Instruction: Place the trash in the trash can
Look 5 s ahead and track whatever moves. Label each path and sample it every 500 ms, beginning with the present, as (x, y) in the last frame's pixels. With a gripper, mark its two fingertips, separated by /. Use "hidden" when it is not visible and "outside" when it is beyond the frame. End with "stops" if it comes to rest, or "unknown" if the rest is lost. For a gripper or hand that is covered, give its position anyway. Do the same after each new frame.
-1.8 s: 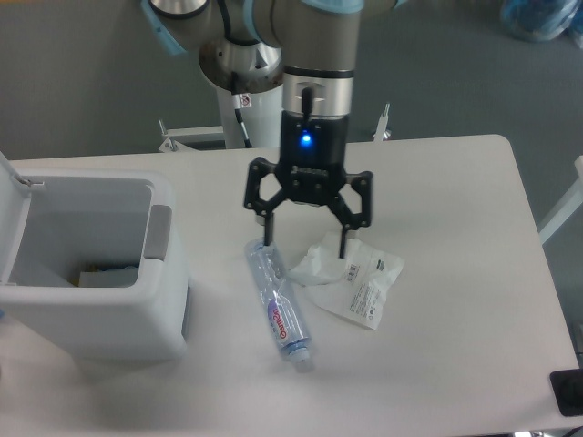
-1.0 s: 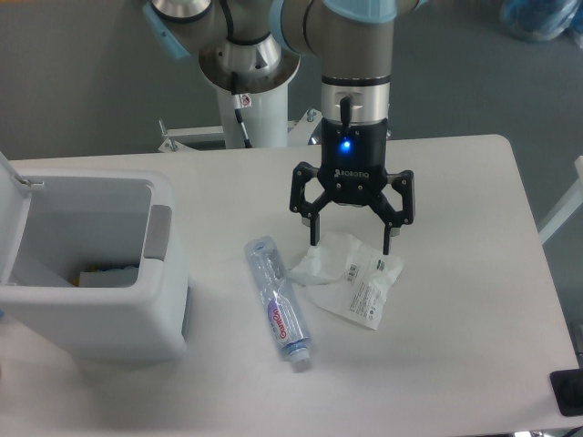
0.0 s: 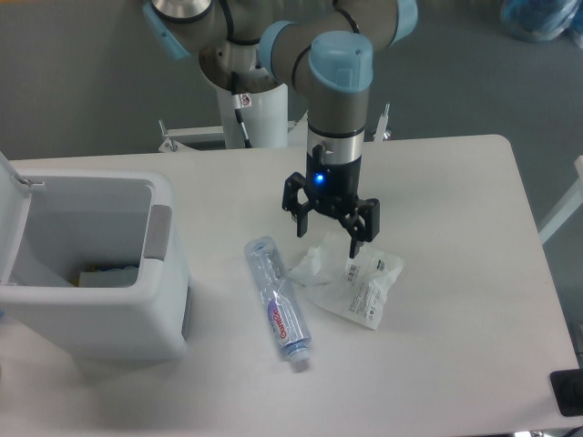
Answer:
white plastic wrapper: (349, 280) (349, 280) (349, 280) (349, 280) (349, 280) (349, 280) (349, 280) (347, 286) (351, 287) (376, 274) (388, 250)
gripper: (350, 255)/(301, 236) (339, 244)/(304, 217) (333, 243)/(295, 220) (336, 263)/(300, 237) (336, 267)/(302, 241) (332, 269)/(298, 242) (330, 269)/(299, 244) (317, 262)/(312, 258) (319, 263)/(319, 263) (349, 255)/(349, 255) (382, 211)/(382, 211)

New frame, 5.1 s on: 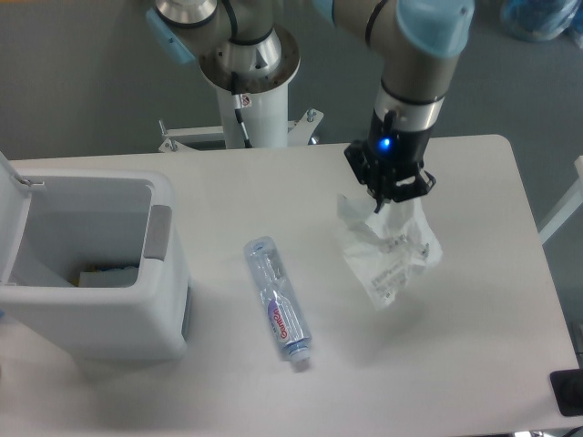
white plastic wrapper: (387, 246) (310, 236) (189, 189) (124, 184) (59, 179) (66, 214) (75, 237) (75, 244) (71, 243) (76, 244) (102, 264)
gripper: (380, 208)/(380, 208) (308, 193)/(308, 193) (188, 141)/(188, 141) (88, 106)/(88, 106) (47, 118)/(47, 118) (71, 174)/(71, 174) (86, 205)/(86, 205) (83, 221)/(83, 221) (77, 225)/(76, 224) (98, 232)/(53, 200) (97, 220)/(48, 185)

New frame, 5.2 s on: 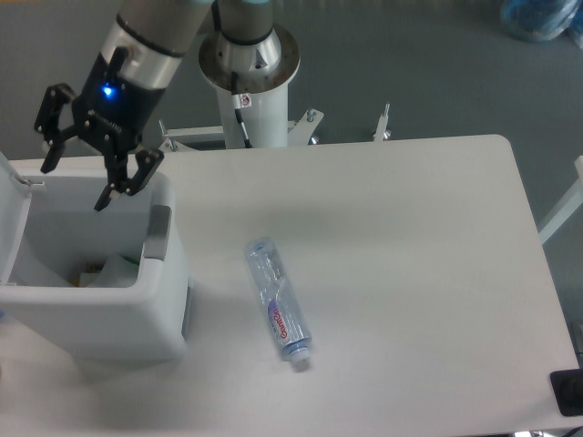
gripper: (94, 207)/(45, 172) (235, 201)/(168, 175) (347, 229)/(286, 225) (379, 277)/(330, 290) (366, 299)/(319, 317) (356, 322)/(312, 344) (348, 339)/(303, 360) (336, 351)/(291, 371) (330, 355)/(285, 374) (323, 357)/(284, 373) (313, 359)/(282, 371)

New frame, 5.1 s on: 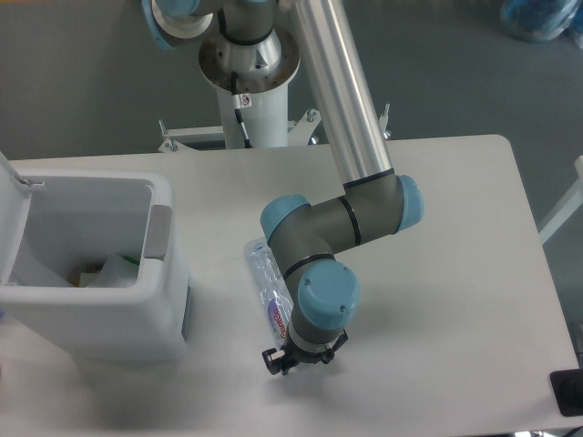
clear plastic bottle: (278, 300) (276, 302) (286, 299) (306, 293) (324, 286) (324, 274) (240, 221) (149, 218) (71, 223) (84, 239) (89, 245)
gripper: (313, 359)/(282, 370) (309, 360)/(285, 368) (303, 361)/(290, 366) (307, 356)/(294, 361) (371, 346)/(355, 352) (384, 327)/(362, 333) (261, 238)/(233, 240) (100, 245)/(70, 243) (39, 264)/(12, 260) (61, 273)/(4, 265) (115, 259)/(22, 249)

